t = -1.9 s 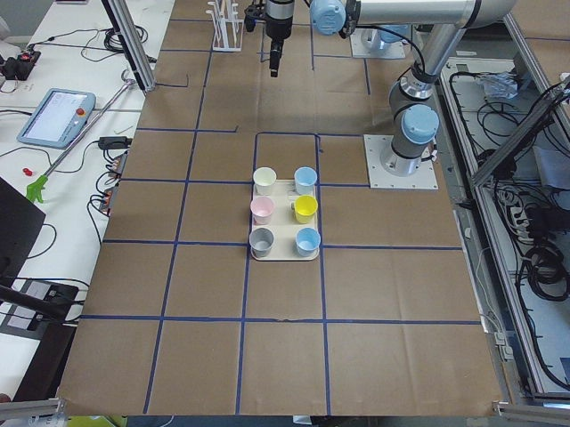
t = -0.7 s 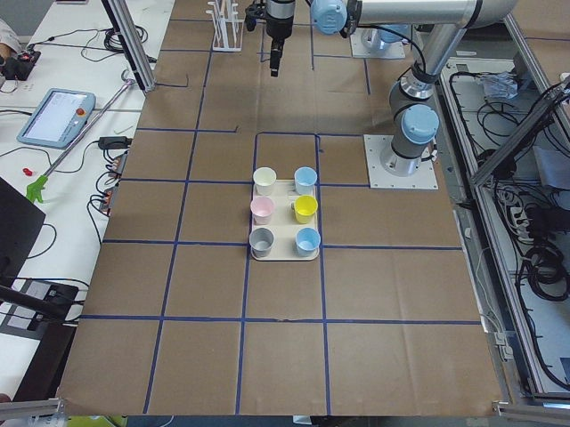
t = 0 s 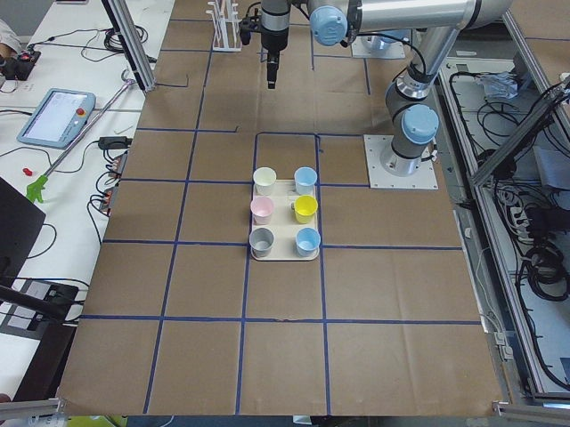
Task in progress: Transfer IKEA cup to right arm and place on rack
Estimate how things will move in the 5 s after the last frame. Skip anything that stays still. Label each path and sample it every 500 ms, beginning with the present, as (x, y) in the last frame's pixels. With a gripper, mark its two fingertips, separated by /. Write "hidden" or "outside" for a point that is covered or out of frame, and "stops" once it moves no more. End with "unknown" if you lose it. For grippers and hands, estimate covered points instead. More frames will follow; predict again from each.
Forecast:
cream cup: (265, 181) (265, 181) (265, 181) (265, 181) (265, 181) (265, 181) (265, 181) (264, 181) (255, 168) (247, 151) (239, 128)
robot's left gripper: (272, 87)/(274, 69) (268, 112)/(271, 93) (265, 133)/(268, 112) (261, 160)/(264, 139) (263, 176)/(265, 156) (265, 180)/(267, 160) (265, 179)/(267, 163) (263, 171)/(263, 170) (257, 158)/(257, 157) (248, 137)/(249, 136) (235, 115)/(235, 115)

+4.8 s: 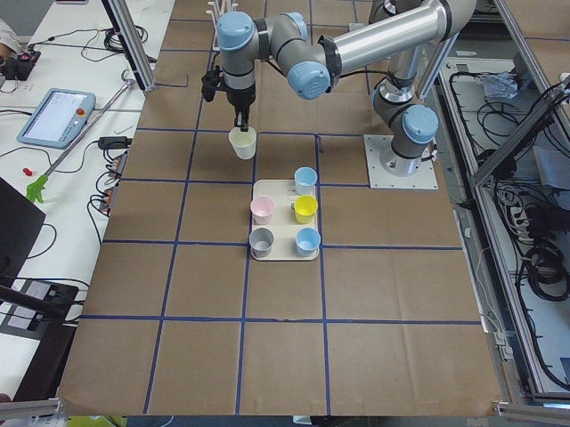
cream cup: (243, 142) (235, 110) (227, 78) (220, 49) (228, 43) (236, 36) (242, 31) (246, 27) (249, 24) stops
robot's left gripper: (243, 127)/(243, 126) (225, 103)/(225, 102) (218, 69)/(219, 69) (231, 42)/(231, 41) (245, 29)/(245, 29) (249, 35)/(249, 35) (256, 26)/(257, 26) (261, 23)/(261, 22) stops
robot's right gripper: outside outside outside outside outside outside/(253, 7) outside/(254, 17) (245, 5)/(258, 26) (246, 9)/(259, 30) (244, 12)/(257, 33) (241, 9)/(254, 30)

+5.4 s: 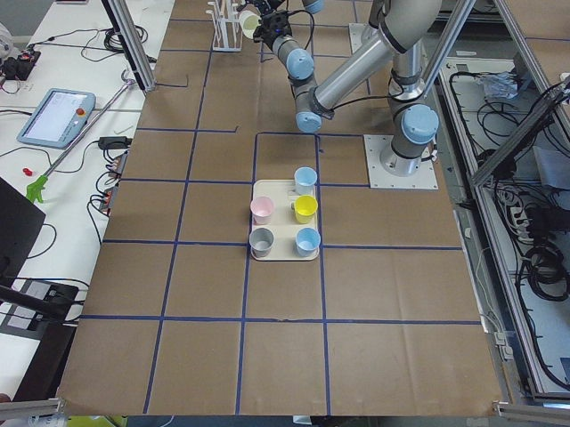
cream cup: (250, 24) (250, 24) (250, 24) (251, 23) (251, 22) (245, 16) (239, 9) (232, 3) hidden hidden hidden
robot's left gripper: (261, 22)/(262, 22) (261, 22)/(262, 22) (261, 21)/(262, 21) (257, 23)/(264, 20) (253, 25)/(269, 18) (248, 30)/(269, 20) (235, 45)/(256, 32) (212, 63)/(229, 46) (199, 76)/(207, 56) (228, 76)/(231, 56) (260, 80)/(262, 62)
robot's right gripper: (240, 13)/(253, 33) (240, 14)/(253, 34) (240, 16)/(251, 32) (241, 17)/(250, 32) (241, 17)/(250, 32) (240, 17)/(250, 32) (233, 7)/(241, 22) outside/(228, 0) outside outside outside

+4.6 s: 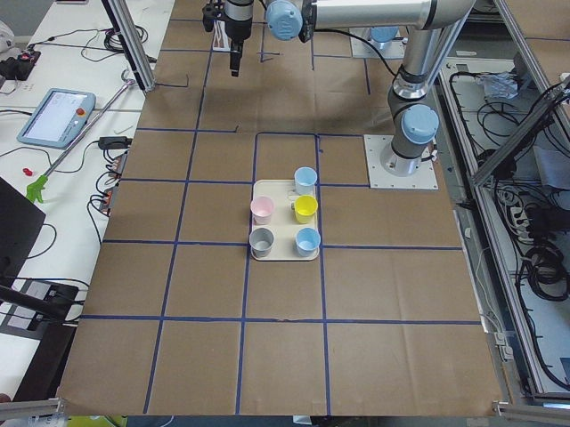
cream cup: hidden hidden hidden (209, 8) (210, 13) (211, 17) stops
robot's left gripper: (238, 77)/(241, 58) (265, 80)/(267, 62) (275, 87)/(276, 68) (297, 117)/(298, 97) (310, 152)/(312, 132) (309, 160)/(311, 140) (307, 170)/(309, 150) (305, 174)/(307, 154) (304, 178)/(306, 158) (304, 179)/(306, 160) (304, 175)/(305, 170)
robot's right gripper: outside outside outside (203, 4)/outside (204, 6)/outside outside outside outside outside outside outside

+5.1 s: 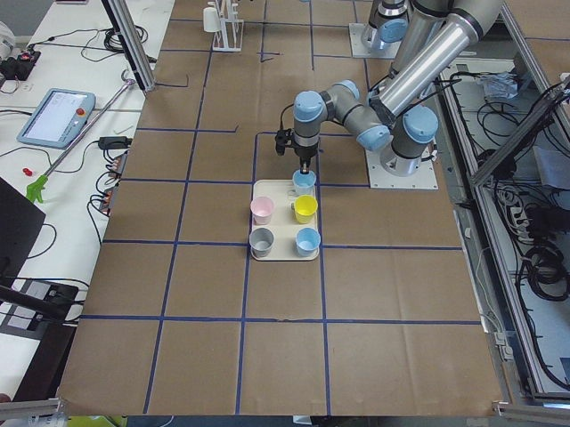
light blue cup: (304, 182) (284, 169) (263, 156) (237, 130) (210, 90) (207, 66) (204, 43) (219, 36) (234, 32) (237, 28) (238, 27)
robot's left gripper: (304, 174)/(305, 172) (298, 174)/(299, 174) (276, 155)/(276, 155) (241, 125)/(242, 124) (211, 78)/(212, 77) (199, 44)/(200, 43) (212, 35)/(213, 34) (229, 38)/(229, 38) (247, 31)/(247, 31) (250, 28)/(250, 28) (251, 27)/(252, 27)
robot's right gripper: outside outside outside outside outside outside outside/(241, 2) outside/(243, 5) outside/(248, 12) outside/(252, 16) (245, 2)/(257, 22)

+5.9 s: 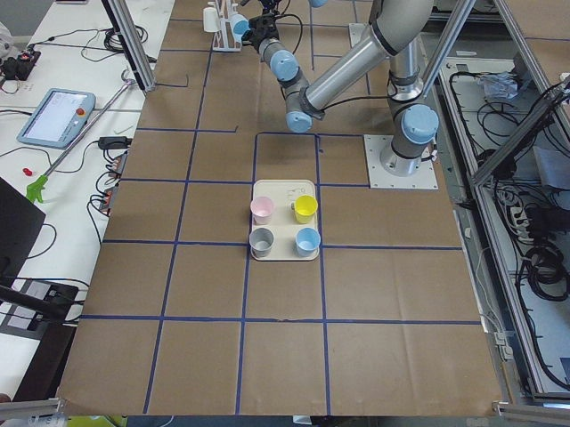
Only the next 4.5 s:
light blue cup: (240, 27) (240, 27) (240, 27) (240, 27) (240, 27) (240, 27) (240, 27) (237, 25) (234, 22) (222, 6)
robot's left gripper: (252, 27)/(252, 27) (252, 27)/(252, 27) (252, 27)/(252, 27) (251, 27)/(252, 27) (251, 27)/(252, 27) (251, 27)/(252, 27) (248, 27)/(251, 26) (242, 28)/(257, 23) (236, 34)/(258, 26) (224, 46)/(246, 35)
robot's right gripper: (242, 7)/(254, 27) (237, 12)/(250, 32) (233, 15)/(246, 34) (231, 17)/(244, 36) (230, 18)/(243, 36) (231, 22)/(241, 36) (231, 22)/(241, 35) (232, 22)/(241, 35) (224, 12)/(234, 26) outside

